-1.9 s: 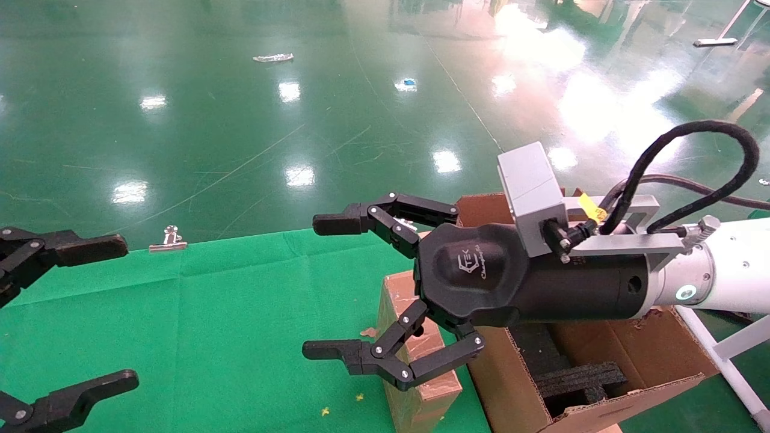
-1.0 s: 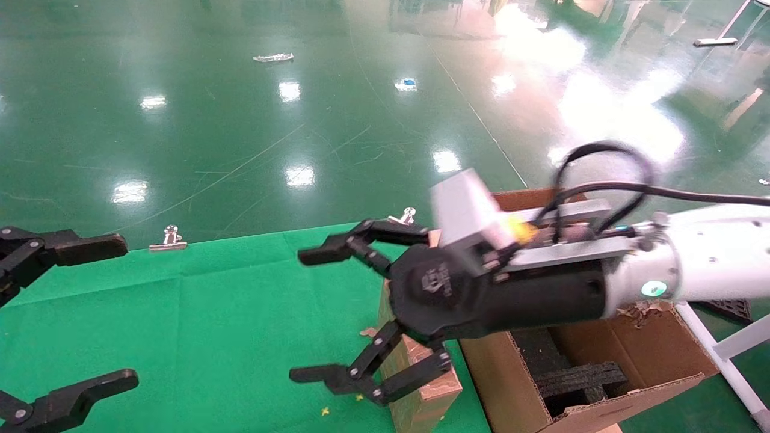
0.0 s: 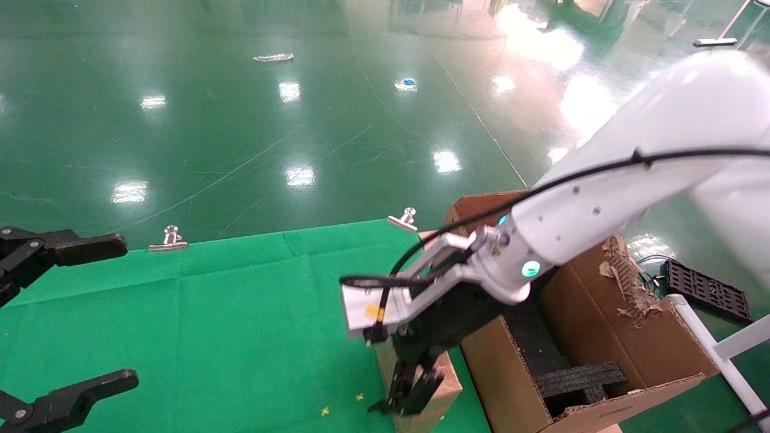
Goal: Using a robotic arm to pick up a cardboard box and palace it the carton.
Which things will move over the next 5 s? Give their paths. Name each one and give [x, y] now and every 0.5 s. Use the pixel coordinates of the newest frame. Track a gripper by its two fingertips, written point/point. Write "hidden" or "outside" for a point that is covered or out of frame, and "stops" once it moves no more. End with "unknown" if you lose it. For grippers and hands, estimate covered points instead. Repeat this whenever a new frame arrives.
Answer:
small taped cardboard box: [413, 356] [413, 356] [413, 356] [414, 355] [416, 355] [418, 354] [423, 352] [430, 241] [502, 126] [599, 200] [612, 275]
robot's left gripper: outside/[27, 304] outside/[27, 304] outside/[27, 304] outside/[27, 304] outside/[27, 304] outside/[28, 304] [42, 428]/[37, 309] [60, 395]/[56, 326] [67, 367]/[65, 347] [67, 360]/[66, 353] [66, 372]/[64, 343]
robot's right gripper: [371, 408]/[356, 343] [417, 365]/[400, 305] [442, 365]/[430, 307] [407, 343]/[438, 306] [400, 353]/[438, 326] [411, 367]/[446, 339] [419, 365]/[444, 345] [417, 298]/[428, 290] [498, 149]/[507, 145] [600, 213]/[609, 210] [619, 274]/[628, 271]

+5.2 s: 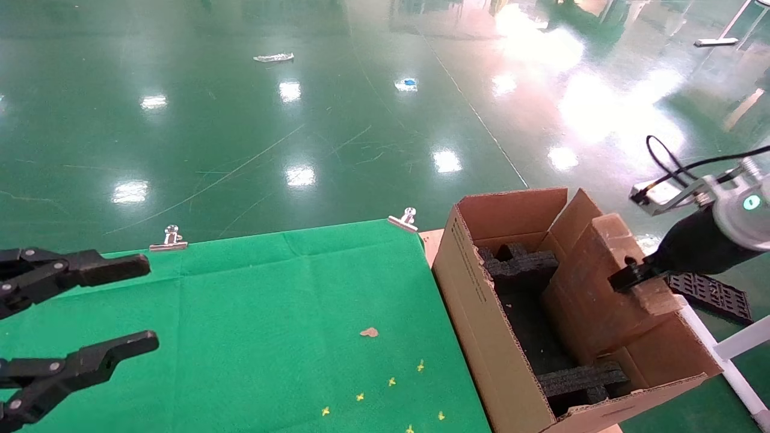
small taped cardboard box: [608, 291] [590, 304] [577, 312] [577, 314] [575, 317] [567, 321] [558, 325] stops
robot's left gripper: [64, 382]/[61, 335] [49, 417]/[44, 314] outside/[30, 305] stops
robot's right gripper: [614, 286]/[623, 284] [594, 309]/[602, 307] [577, 319]/[584, 317] [583, 322]/[591, 320] [580, 323]/[599, 316] [564, 290]/[596, 279] [550, 197]/[586, 182] [518, 194]/[552, 176] [439, 228]/[464, 203] [374, 265]/[393, 225] [330, 307]/[342, 242]

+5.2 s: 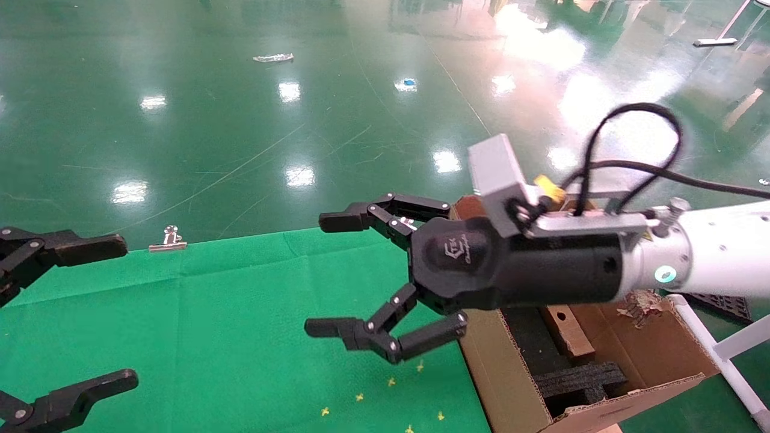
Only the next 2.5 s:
robot's right gripper: [322, 327]/[330, 247] [322, 358]/[325, 254] [321, 354]/[324, 254] stops

